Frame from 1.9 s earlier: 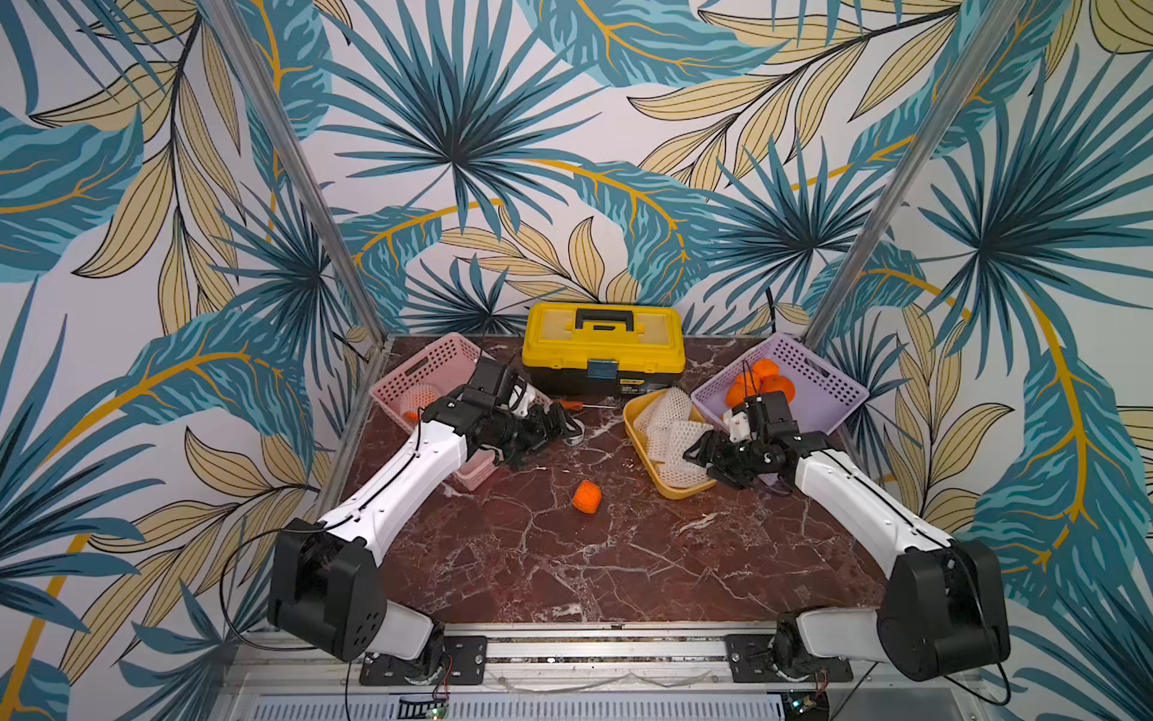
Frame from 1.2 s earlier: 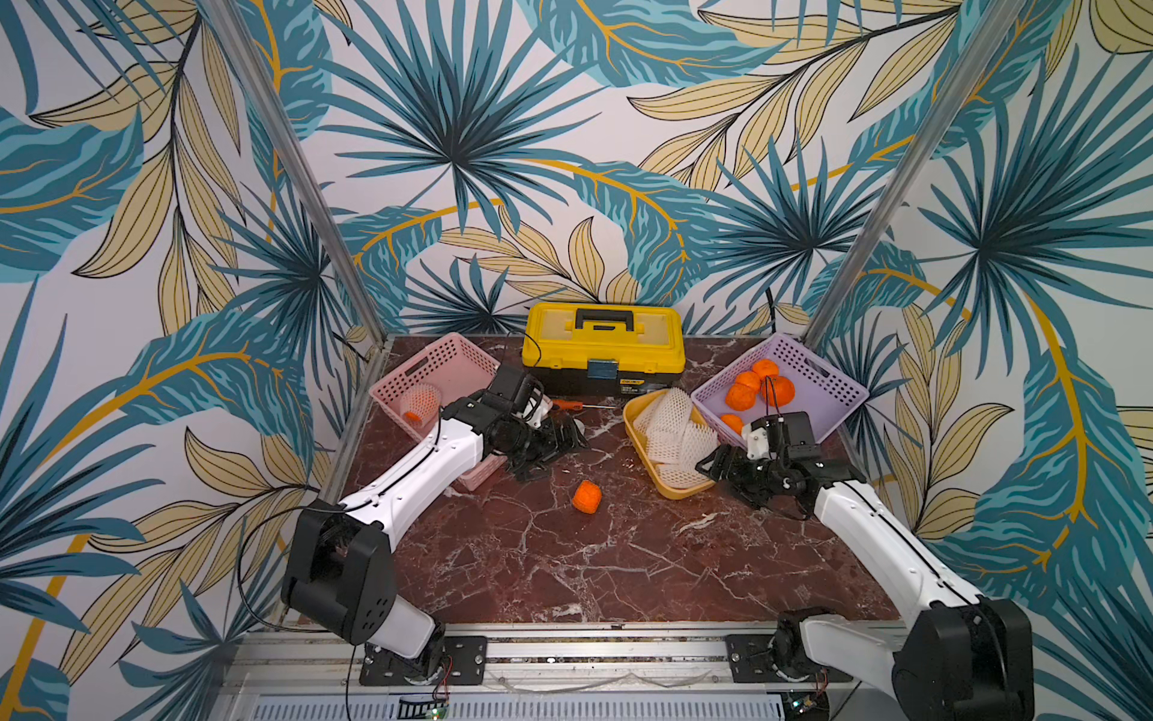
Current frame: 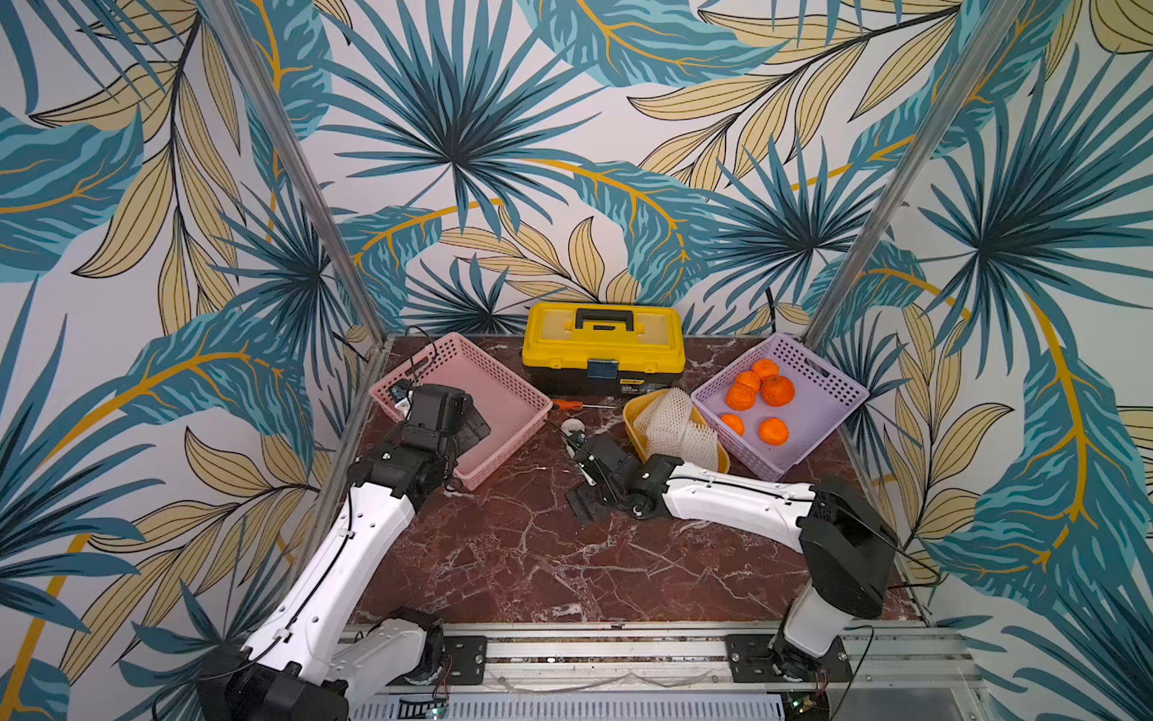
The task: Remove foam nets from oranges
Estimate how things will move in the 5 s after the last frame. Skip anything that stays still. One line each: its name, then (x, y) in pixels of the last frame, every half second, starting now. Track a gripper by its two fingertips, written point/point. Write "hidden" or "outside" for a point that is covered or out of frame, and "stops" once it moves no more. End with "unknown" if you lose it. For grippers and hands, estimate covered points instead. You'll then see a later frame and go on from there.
robot's left gripper: (429, 447)/(472, 417) (434, 451)/(475, 419) (438, 449)/(479, 417) (471, 441)/(510, 415) (479, 439)/(518, 415) (478, 439)/(518, 417) (481, 439)/(521, 417) (438, 418)/(480, 389) (425, 390)/(464, 370) (402, 385)/(443, 373) (402, 400)/(442, 387)
robot's right gripper: (572, 503)/(607, 479) (570, 507)/(599, 491) (582, 502)/(600, 493) (698, 413)/(717, 419) (795, 416)/(809, 431) (802, 393)/(827, 417) (807, 352)/(833, 381) (588, 457)/(620, 438) (584, 480)/(617, 455) stops

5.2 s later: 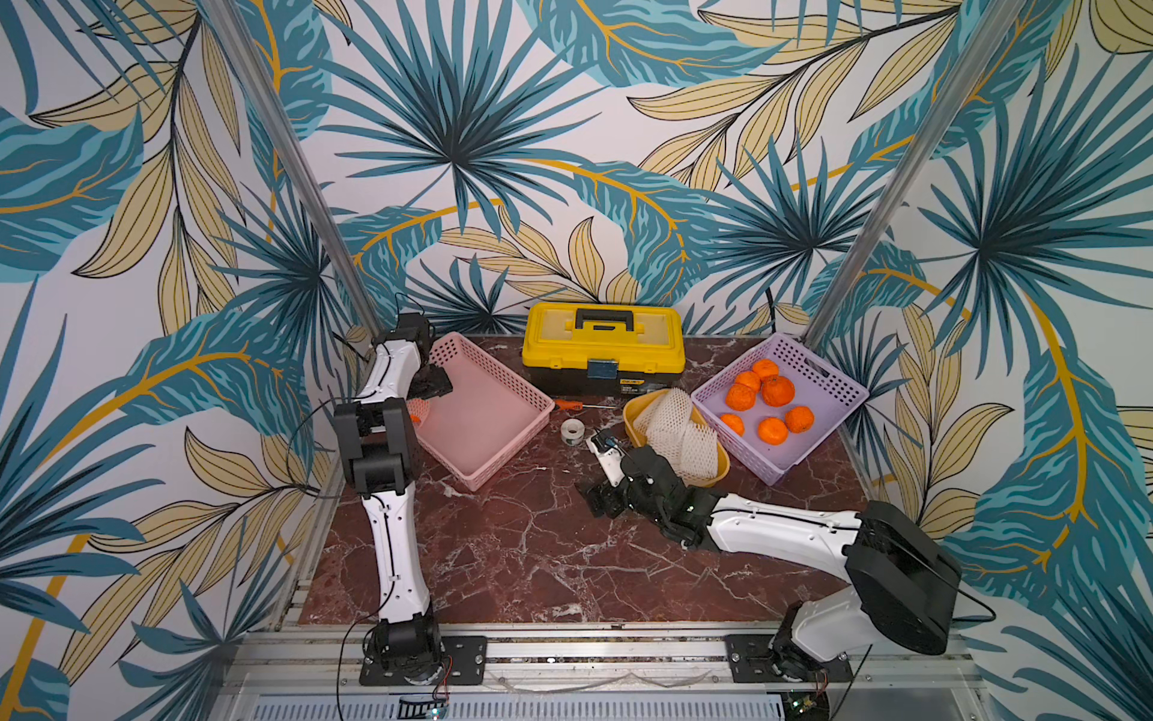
large orange: (416, 409) (428, 412) (445, 397) hidden (571, 509) (583, 517) (601, 516) (601, 516) (602, 519) (596, 513) (589, 506)
white foam net: (416, 409) (428, 412) (445, 397) hidden (571, 509) (583, 517) (601, 517) (601, 517) (602, 519) (597, 514) (590, 508)
robot's left gripper: (401, 408)/(441, 395) (413, 415)/(446, 403) (432, 400)/(458, 387) (524, 431)/(553, 420) (555, 502)/(587, 496) (564, 510)/(603, 507) (543, 457)/(588, 449) (494, 447)/(536, 428) (495, 455)/(538, 438) (501, 457)/(542, 441) (532, 470)/(564, 448)
robot's right gripper: (577, 485)/(609, 459) (575, 484)/(607, 459) (578, 481)/(610, 457) (599, 465)/(636, 446) (639, 443)/(678, 438) (637, 444)/(675, 439) (626, 436)/(664, 433) (592, 496)/(625, 491) (583, 504)/(618, 495) (587, 499)/(601, 497) (587, 487)/(590, 486)

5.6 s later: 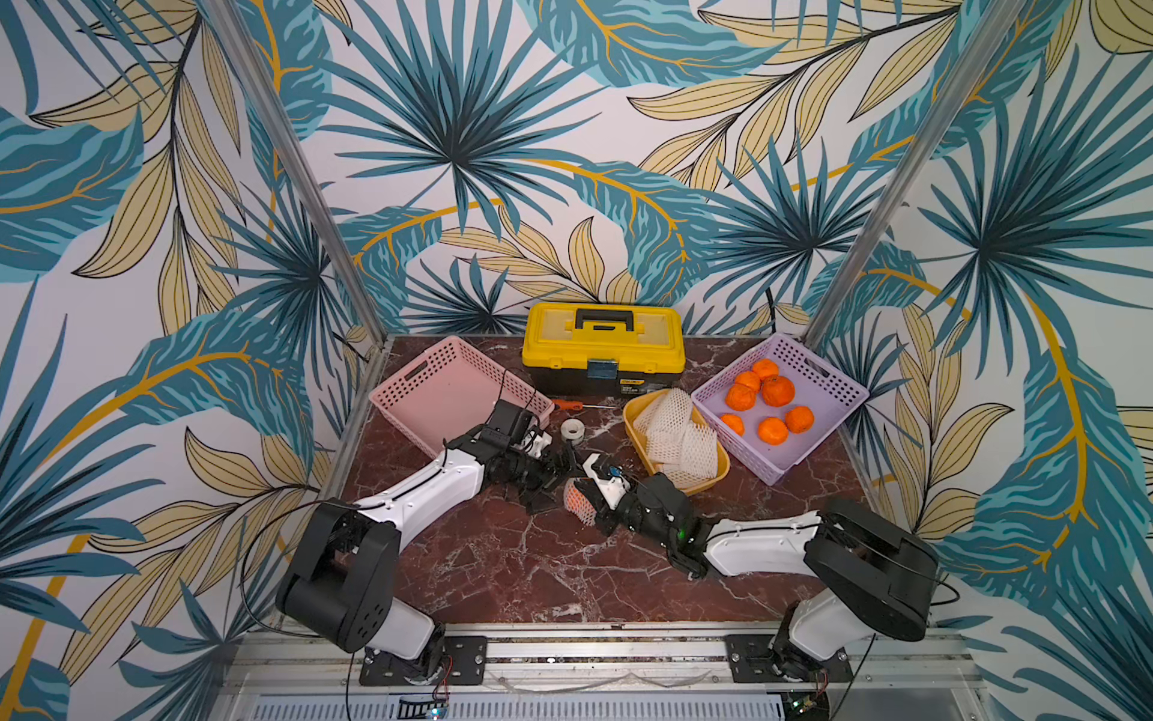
large orange: (582, 497) (588, 497) (593, 497) (594, 498) (593, 499) (594, 499) (591, 501) (588, 511) (593, 512) (566, 512) (564, 513)
white foam net: (584, 501) (588, 501) (592, 501) (593, 503) (593, 504) (593, 502) (590, 504) (588, 507) (593, 496) (645, 436) (669, 433)
robot's left gripper: (562, 502)/(593, 473) (574, 513)/(600, 488) (581, 502)/(587, 497) (584, 498)/(585, 498) (584, 499)/(585, 498) (583, 501)/(584, 500) (577, 506)/(584, 502) (566, 506)/(600, 486) (565, 496)/(599, 472) (549, 459)/(584, 443) (543, 465)/(579, 449)
robot's right gripper: (576, 484)/(577, 482) (570, 493)/(573, 489) (566, 514)/(574, 500) (569, 518)/(593, 486) (601, 508)/(628, 482) (591, 523)/(615, 504) (594, 506)/(605, 496) (594, 500)/(595, 498) (599, 487)/(600, 486) (650, 439)/(651, 439) (690, 423)/(691, 423)

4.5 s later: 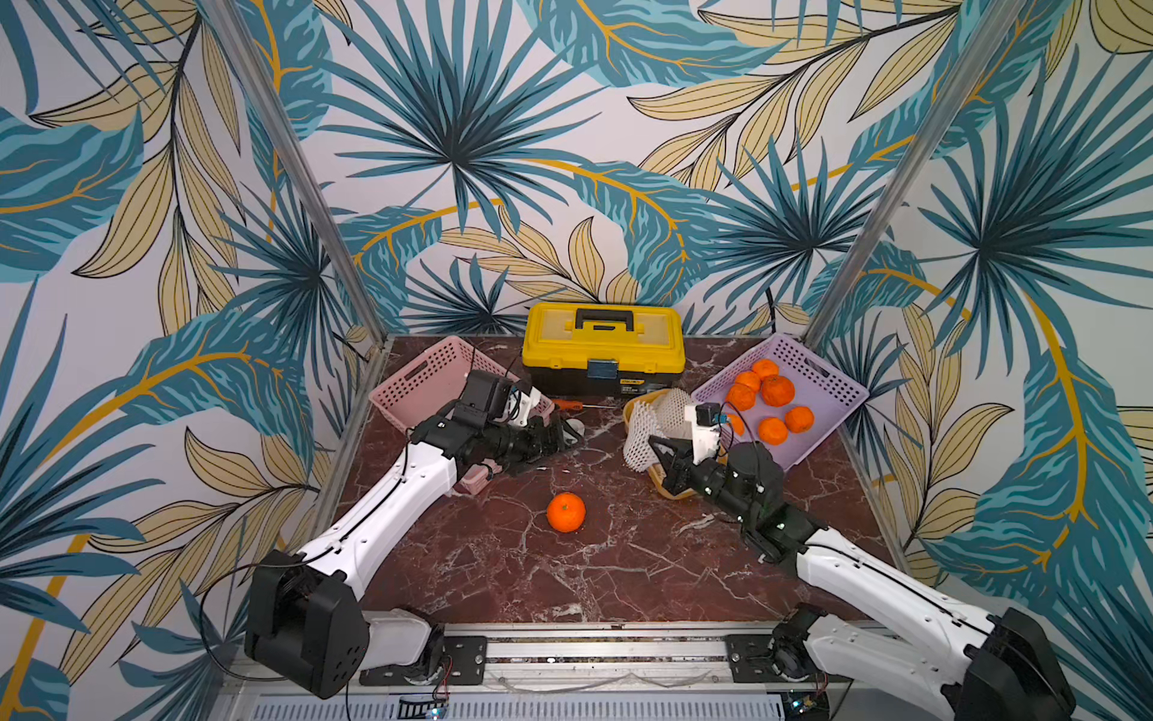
white foam net: (645, 436) (669, 433) stops
robot's left gripper: (549, 459)/(584, 443) (543, 465)/(579, 449) (543, 470)/(579, 455) (544, 475)/(580, 458) (544, 475)/(580, 458) (544, 475)/(580, 458) (545, 476)/(580, 459) (545, 479)/(581, 461) (553, 482)/(589, 467) (606, 475)/(636, 458) (644, 472)/(667, 453)
robot's right gripper: (650, 439)/(651, 439) (690, 423)/(691, 423) (687, 442)/(697, 446) (690, 445)/(717, 454) (690, 441)/(720, 451) (687, 446)/(696, 450) (683, 445)/(704, 453) (687, 442)/(718, 451) (688, 440)/(716, 450) (678, 437)/(703, 454) (677, 426)/(695, 447)

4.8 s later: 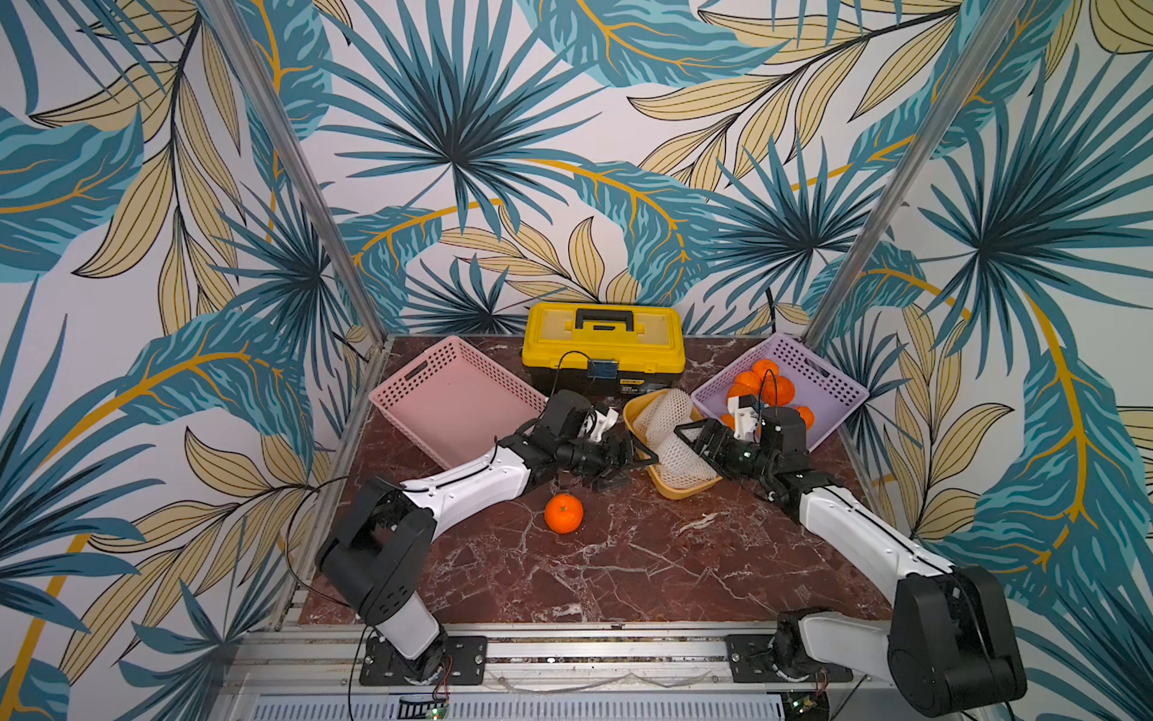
robot's left gripper: (632, 478)/(657, 459) (663, 459)/(677, 446) (667, 462)/(672, 456) (660, 473)/(670, 465) (646, 488)/(666, 473) (642, 485)/(668, 469) (632, 463)/(665, 448) (625, 458)/(657, 442) (568, 409)/(602, 389) (489, 430)/(520, 398) (478, 436)/(506, 401)
robot's right gripper: (676, 429)/(697, 449) (677, 428)/(695, 450) (680, 428)/(699, 449) (691, 440)/(716, 459) (692, 455)/(711, 465) (694, 456)/(716, 467) (698, 443)/(718, 452) (690, 442)/(710, 448) (606, 488)/(631, 467) (553, 520)/(587, 485) (543, 526)/(576, 492)

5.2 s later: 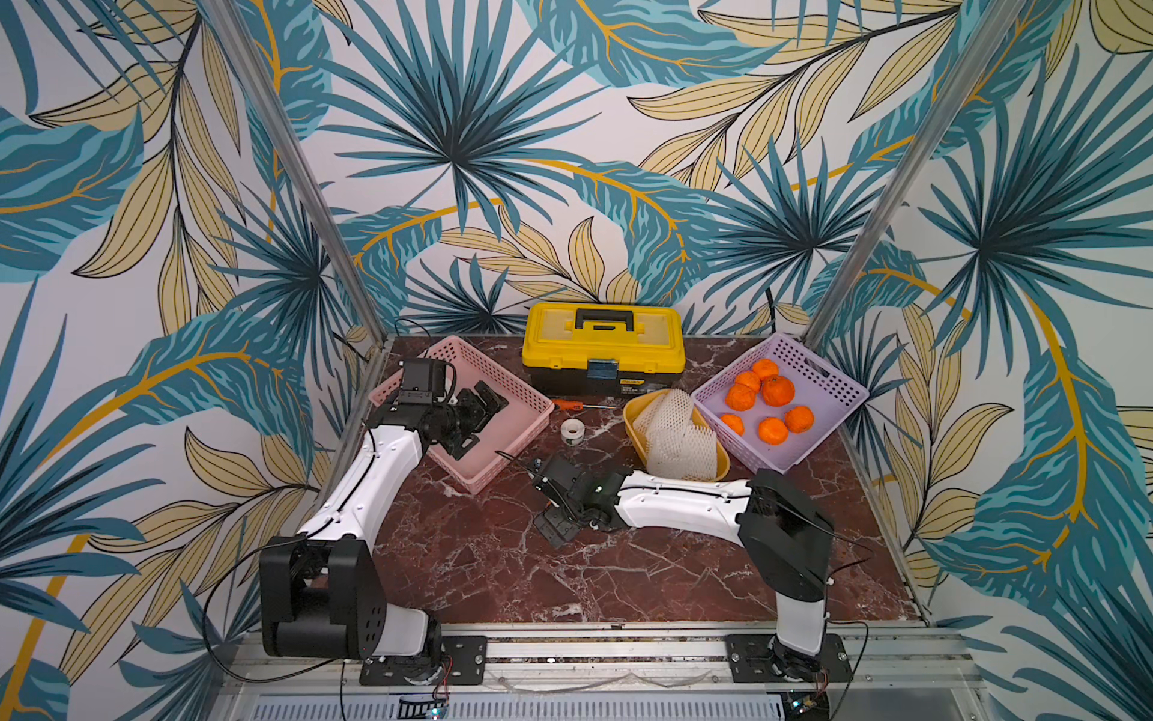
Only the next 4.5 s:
large orange: hidden (564, 514) (632, 485) (700, 456) (767, 427) (766, 438) hidden (767, 438) stops
robot's left gripper: (478, 436)/(506, 402) (478, 436)/(505, 401) (480, 436)/(506, 401) (482, 438)/(508, 402) (480, 437)/(507, 403) (457, 429)/(491, 397) (380, 457)/(425, 424) (370, 445)/(416, 420) (387, 448)/(431, 430) (414, 433)/(460, 426)
robot's right gripper: (546, 526)/(578, 493) (550, 525)/(576, 501) (593, 466)/(623, 448) (749, 403)/(782, 415) (754, 405)/(788, 423) (762, 400)/(801, 423) (781, 419)/(824, 444) (751, 435)/(798, 448) stops

